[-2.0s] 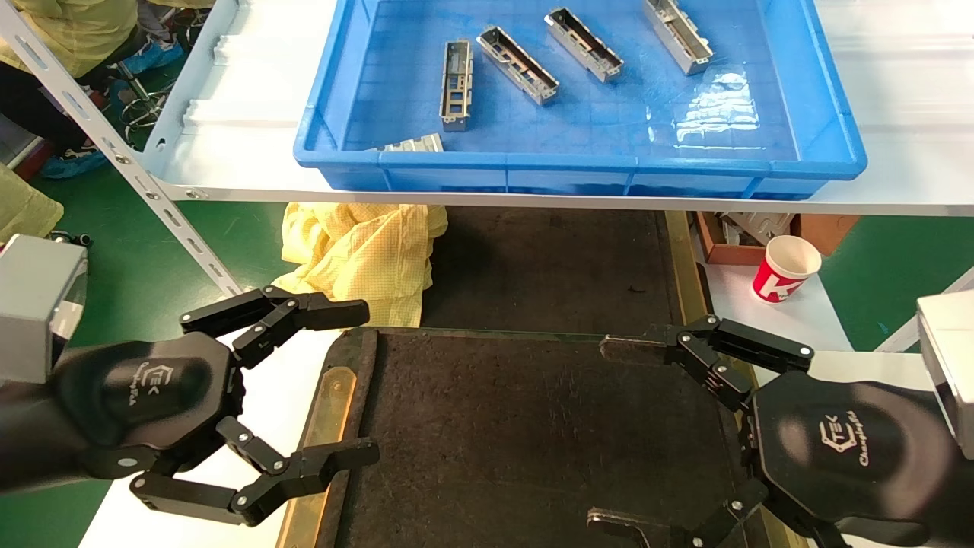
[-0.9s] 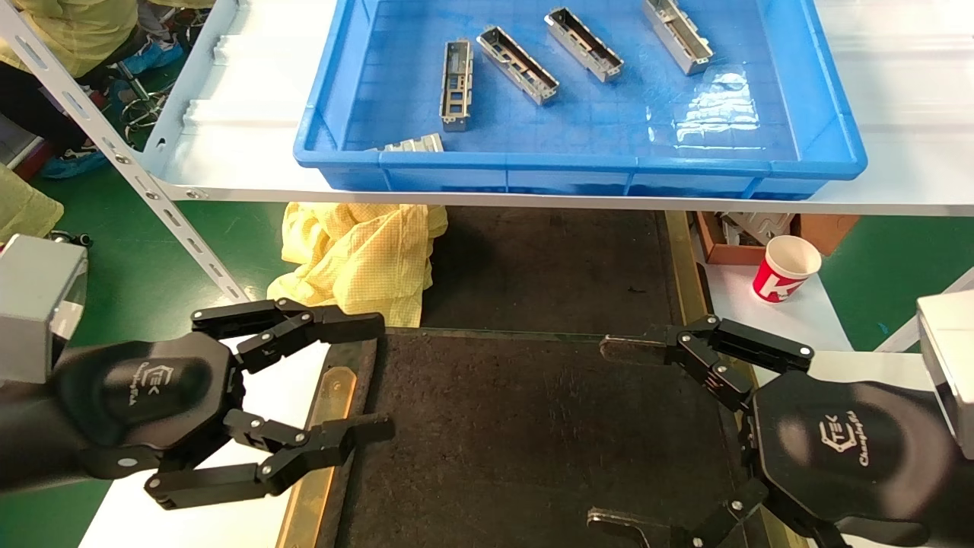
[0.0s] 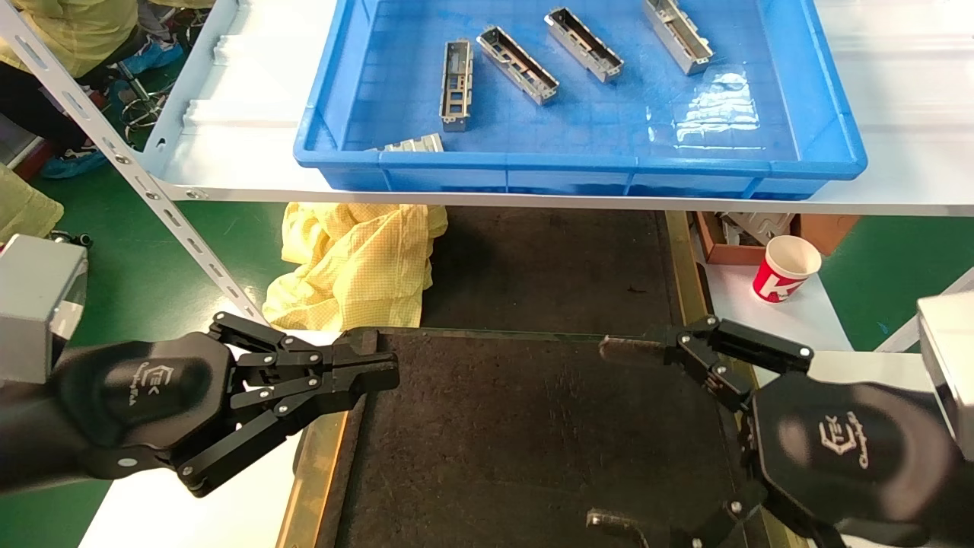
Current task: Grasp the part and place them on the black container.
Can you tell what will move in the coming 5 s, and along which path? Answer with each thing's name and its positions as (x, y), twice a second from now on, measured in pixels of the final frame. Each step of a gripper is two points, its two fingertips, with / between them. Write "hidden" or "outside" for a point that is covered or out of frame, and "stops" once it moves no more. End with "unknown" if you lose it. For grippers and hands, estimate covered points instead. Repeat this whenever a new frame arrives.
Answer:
gray metal frame part: (584, 44) (584, 44) (584, 44) (584, 44) (584, 44) (584, 44) (581, 44) hidden (619, 5) (604, 145) (540, 314)
left gripper: (397, 364)/(399, 376) (397, 364)/(399, 376) (394, 353)/(399, 386) (388, 335)/(397, 411) (379, 325)/(389, 428) (370, 316)/(381, 444) stops
right gripper: (601, 349)/(587, 522) (609, 140)/(571, 248) (617, 7)/(558, 73) (620, 14)/(561, 67) (615, 25)/(564, 68) (609, 35)/(566, 68) (595, 46)/(577, 62) (626, 0)/(607, 0) (639, 3)/(627, 24) (626, 132)/(616, 164) (562, 297)/(557, 338)

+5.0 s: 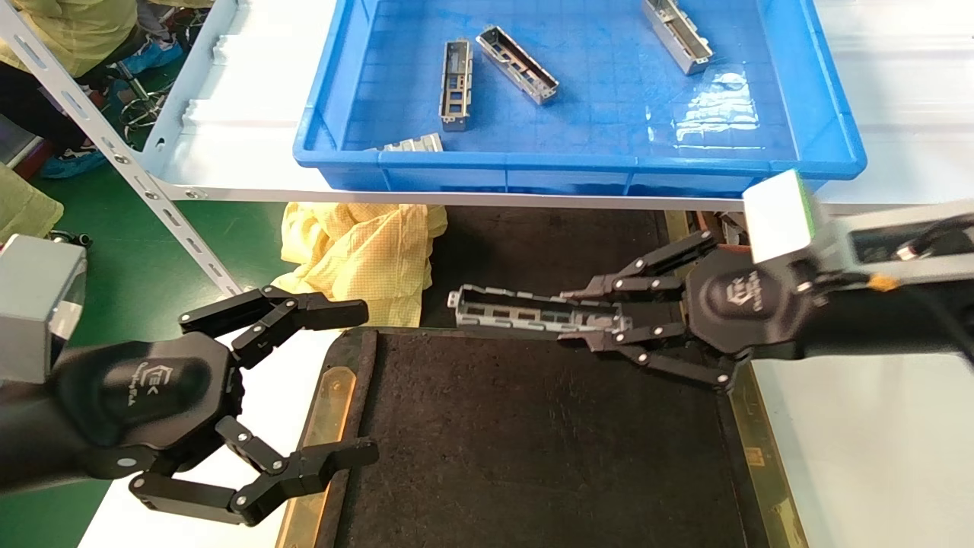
gray metal frame part: (540, 314) (498, 365) (466, 388) (443, 397) (433, 410) (422, 417) (417, 408) (423, 390) stops
right gripper: (562, 297)/(557, 338) (516, 347)/(513, 384) (484, 370)/(481, 405) (458, 384)/(453, 414) (446, 397)/(439, 424) (434, 406)/(428, 431) (429, 399)/(423, 424) (438, 376)/(430, 406) (454, 343)/(439, 402) (466, 325)/(447, 402) (483, 313)/(458, 401)

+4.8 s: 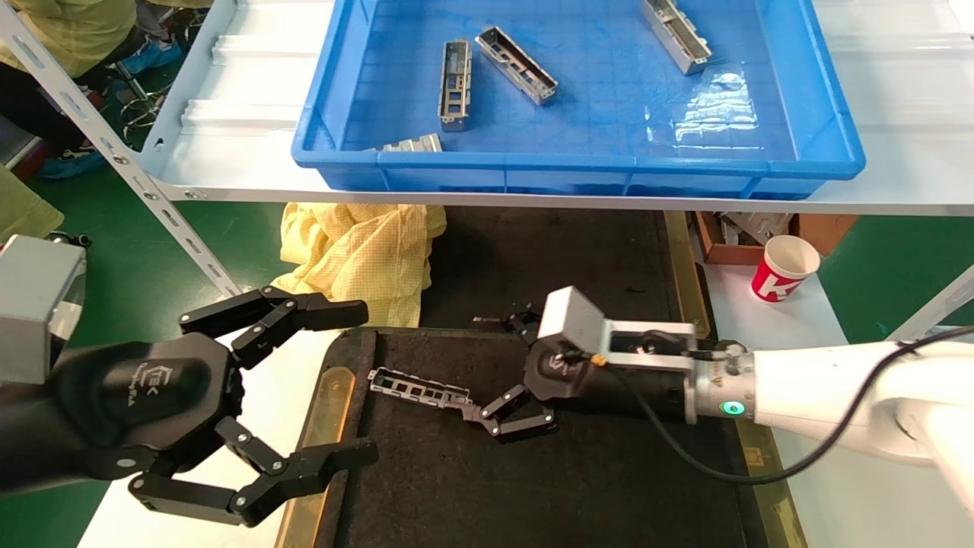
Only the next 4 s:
right gripper: (473, 320)/(452, 403) (499, 303)/(467, 397) (538, 297)/(508, 405) (580, 320)/(560, 465) (593, 333)/(576, 493) (597, 342)/(583, 509) (601, 349)/(589, 521) stops

